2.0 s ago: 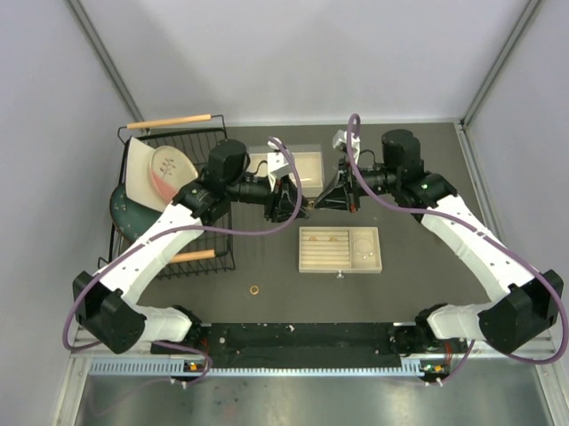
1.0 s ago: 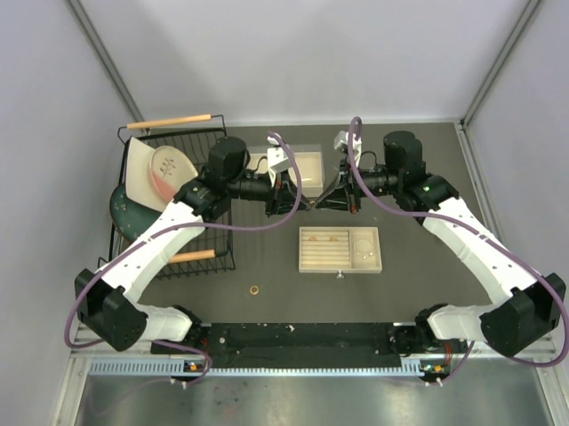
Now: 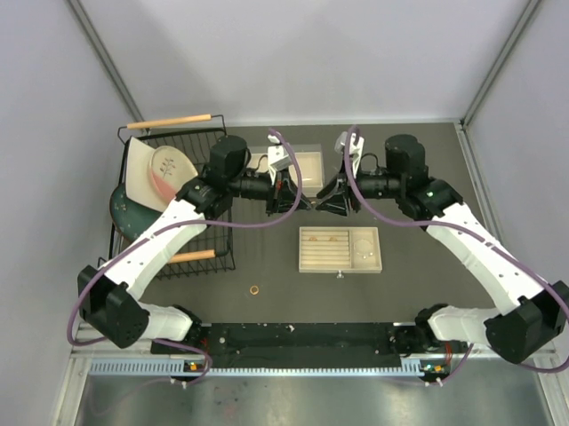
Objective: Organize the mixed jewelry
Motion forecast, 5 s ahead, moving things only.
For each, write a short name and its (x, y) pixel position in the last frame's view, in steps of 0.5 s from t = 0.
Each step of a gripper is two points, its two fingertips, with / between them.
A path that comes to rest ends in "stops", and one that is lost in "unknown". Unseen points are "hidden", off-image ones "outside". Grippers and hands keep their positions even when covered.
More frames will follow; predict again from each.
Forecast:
gold ring: (312, 205) (309, 206) (309, 231) hidden hidden hidden hidden hidden hidden (313, 248) (313, 248)
robot's left gripper: (312, 206)/(312, 206) (306, 205)/(306, 205) (310, 231)/(310, 231) (314, 245)/(314, 245) (312, 248)/(312, 248) (311, 248)/(311, 248) (311, 250)/(311, 250) (311, 250)/(311, 250) (308, 241)/(309, 251) (297, 238)/(298, 248) (260, 267)/(261, 276)
robot's right gripper: (314, 206)/(317, 196) (332, 204)/(337, 192) (373, 198)/(382, 191) (378, 205)/(387, 199) stops

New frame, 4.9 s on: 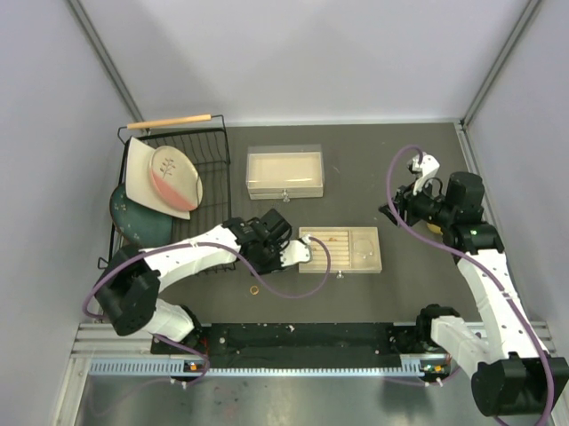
gold ring: (254, 290) (254, 290) (254, 290) (254, 290) (254, 290) (267, 275) hidden hidden hidden hidden hidden
robot's left gripper: (264, 264)/(265, 273) (254, 275)/(256, 284) (254, 281)/(255, 288) (254, 282)/(255, 288) (255, 287)/(255, 287) (262, 278)/(262, 278) (294, 231)/(294, 231) (302, 206)/(302, 206) (301, 202)/(301, 202) stops
robot's right gripper: (380, 206)/(390, 200) (379, 207)/(389, 201) (378, 209)/(388, 202) (378, 209)/(387, 203) (378, 209)/(387, 203) (376, 210)/(385, 204) (357, 203)/(365, 196) (323, 206)/(329, 199) (306, 205)/(312, 198) (304, 205)/(308, 199) (302, 204)/(305, 201)

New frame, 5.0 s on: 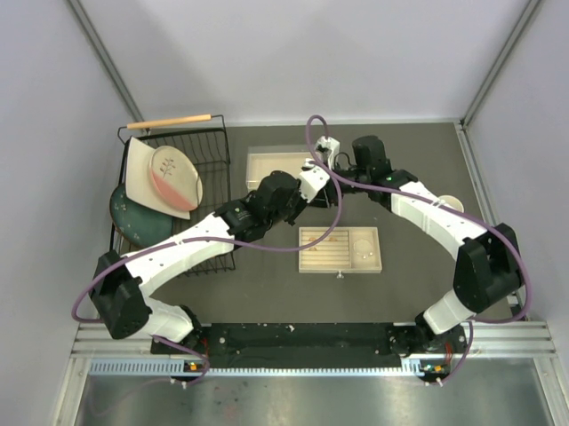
gold ring: hidden hidden (309, 202) (312, 214) (312, 216) (312, 216) (312, 217) (311, 217) (319, 222) hidden hidden
robot's left gripper: (301, 200)/(301, 200) (301, 200)/(301, 200) (292, 186)/(305, 201) (298, 204)/(304, 220) (308, 210)/(310, 227) (312, 216)/(313, 224) (314, 220)/(314, 221) (313, 220)/(313, 220) (314, 217)/(314, 217) (331, 237)/(331, 237) (331, 246)/(331, 246)
robot's right gripper: (302, 204)/(304, 201) (303, 203)/(303, 203) (309, 205)/(309, 205) (314, 214)/(314, 214) (314, 217)/(314, 217) (314, 217)/(314, 217) (314, 218)/(314, 218) (317, 216)/(319, 210) (356, 198)/(361, 193) (378, 208)/(384, 204) (378, 212)/(383, 209)

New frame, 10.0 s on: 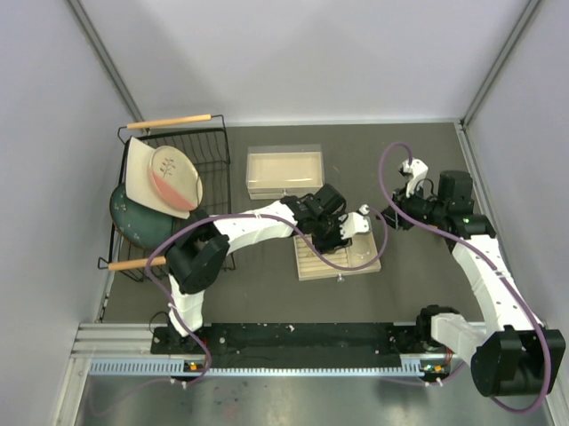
robot's left gripper: (331, 239)/(333, 253) (331, 242)/(333, 254) (333, 241)/(334, 252) (332, 246)/(333, 254) (332, 250)/(332, 251) (332, 253)/(332, 253) (332, 253)/(332, 253) (331, 239)/(333, 252) (300, 202)/(308, 220) (254, 168)/(271, 182) (248, 152)/(268, 164)
robot's right gripper: (377, 215)/(382, 212) (377, 215)/(382, 212) (377, 215)/(382, 212) (377, 215)/(382, 212) (377, 215)/(382, 212) (377, 215)/(382, 212) (377, 215)/(382, 212) (379, 216)/(384, 213) (386, 236)/(393, 228) (371, 264)/(378, 242) (366, 283)/(366, 263)

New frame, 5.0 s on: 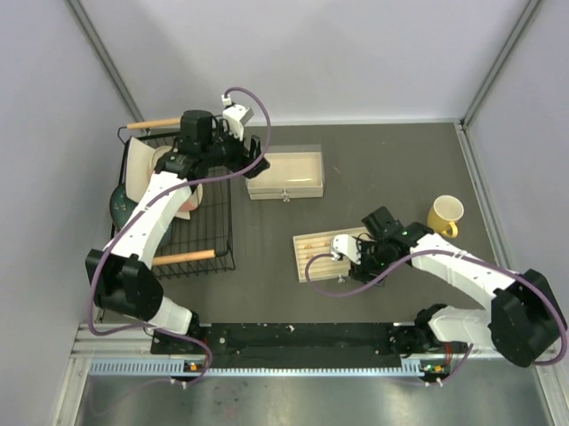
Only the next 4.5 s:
gold ring: (310, 256) (310, 256) (310, 253) (309, 248) (303, 243) (299, 236) (295, 233) (291, 231) (286, 231) (277, 239)
beige jewelry drawer tray: (337, 255) (337, 255) (336, 253) (336, 250) (330, 245) (326, 240) (323, 236) (318, 233) (314, 233) (305, 241)
clear-lidded jewelry box: (284, 172) (284, 172) (284, 172) (284, 172) (284, 172) (284, 172) (285, 173) (285, 176) (284, 187) (285, 194)
robot's left gripper: (248, 152)/(268, 164) (249, 154)/(268, 165) (250, 153)/(269, 164) (257, 136)/(277, 143) (265, 122)/(288, 128) (266, 134)/(290, 140) (269, 139)/(292, 144) (277, 145)/(297, 149) (277, 159)/(297, 163) (278, 164)/(298, 168)
robot's right gripper: (365, 282)/(365, 263) (360, 278)/(360, 260) (354, 274)/(354, 264) (351, 271)/(351, 270) (346, 265)/(346, 265) (342, 260)/(342, 259) (338, 258)/(338, 258) (337, 255)/(337, 254) (336, 255)/(336, 254) (323, 267)/(323, 267)

